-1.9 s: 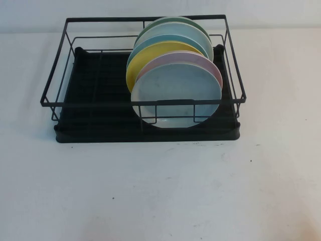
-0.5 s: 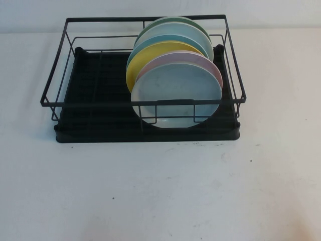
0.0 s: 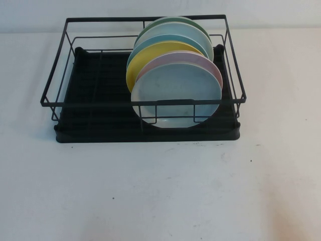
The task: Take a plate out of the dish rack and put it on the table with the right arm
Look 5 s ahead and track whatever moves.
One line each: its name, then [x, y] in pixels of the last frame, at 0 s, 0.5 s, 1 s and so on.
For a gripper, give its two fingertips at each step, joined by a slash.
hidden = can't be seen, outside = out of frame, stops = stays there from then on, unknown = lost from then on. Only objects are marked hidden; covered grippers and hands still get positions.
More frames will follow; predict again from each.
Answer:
grey-blue plate: [176, 96] [176, 96] [176, 96] [176, 96] [176, 95] [176, 94] [177, 93] [177, 93] [177, 93] [176, 89] [174, 82]
robot's right gripper: outside outside [290, 102]/[290, 102] [215, 90]/[218, 87] [198, 78]/[208, 67] [198, 82]/[206, 71] [189, 70]/[196, 58] [192, 68]/[200, 56] [195, 72]/[203, 61] [195, 81]/[203, 71] [199, 72]/[202, 68]

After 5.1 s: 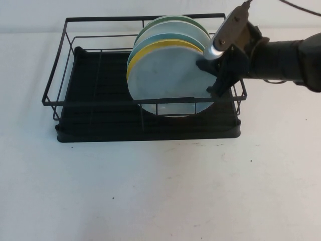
grey-blue plate: [174, 81] [176, 26] [189, 161] [181, 175] [179, 177] stops
robot's right gripper: [201, 63]/[203, 59] [224, 7]/[228, 4] [229, 144]/[233, 144] [212, 172]/[215, 173] [212, 168]/[217, 170] [213, 170]/[227, 173] [230, 163]/[234, 164] [291, 160]/[291, 160] outside outside outside

